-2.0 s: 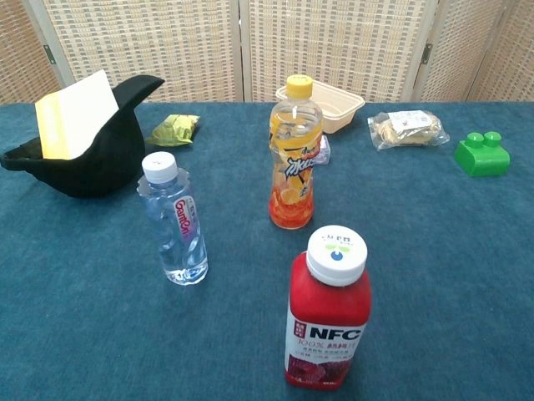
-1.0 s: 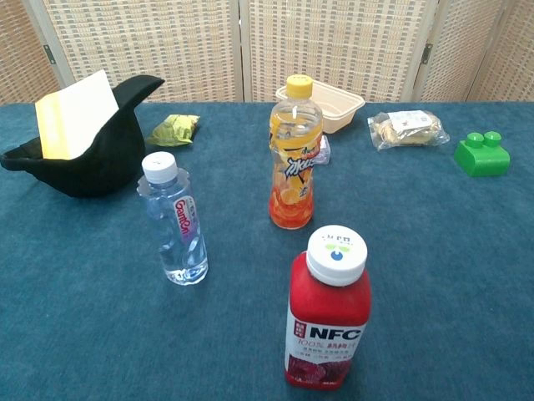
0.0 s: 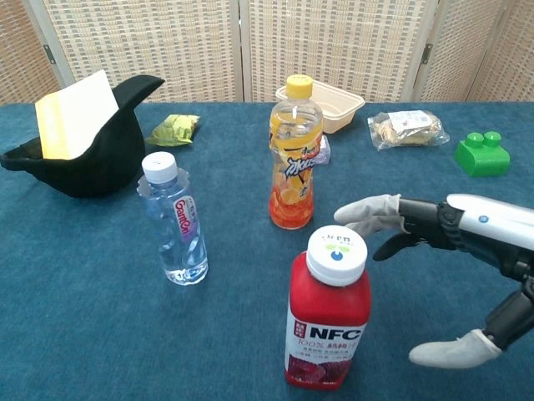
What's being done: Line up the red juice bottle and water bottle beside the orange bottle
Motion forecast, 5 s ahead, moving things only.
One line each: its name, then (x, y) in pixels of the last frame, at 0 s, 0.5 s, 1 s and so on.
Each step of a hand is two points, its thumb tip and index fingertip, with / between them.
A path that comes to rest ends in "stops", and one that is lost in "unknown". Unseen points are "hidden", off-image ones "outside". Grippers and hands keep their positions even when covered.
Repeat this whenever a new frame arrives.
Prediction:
red juice bottle: (327, 309) (327, 309) (329, 311) (333, 282) (447, 195) (436, 148) (392, 140) (374, 148) (376, 155) (370, 159) (370, 159)
right robot hand: (411, 356)/(335, 216) (360, 362)/(296, 230) (331, 364)/(280, 265) (327, 320)/(290, 246) (437, 230)/(403, 165) (427, 169)/(407, 121) (385, 154)/(370, 119) (366, 157)/(364, 122) (370, 167)/(357, 130) (376, 171)/(373, 111) (426, 140)/(417, 49)

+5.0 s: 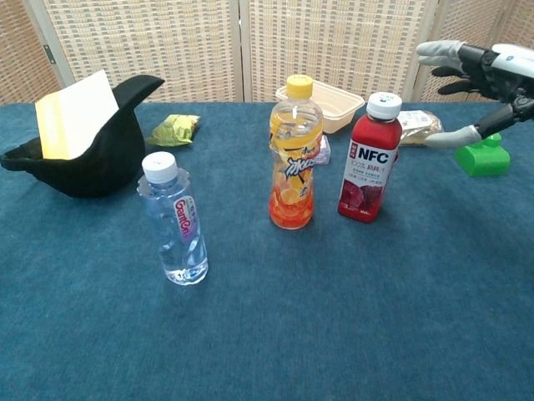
clear water bottle: (174, 220) (174, 220) (174, 220) (174, 220) (174, 220) (175, 215) (181, 185) (205, 161) (204, 173) (201, 174) (199, 174)
left robot hand: outside (0, 171)/(7, 88) (48, 206)/(85, 122) (107, 232)/(150, 149) (151, 240)/(187, 170) (169, 232)/(193, 171) (179, 200)/(189, 138) (207, 174)/(209, 122) (206, 189)/(213, 134) (195, 182)/(210, 115) (142, 164)/(161, 88)

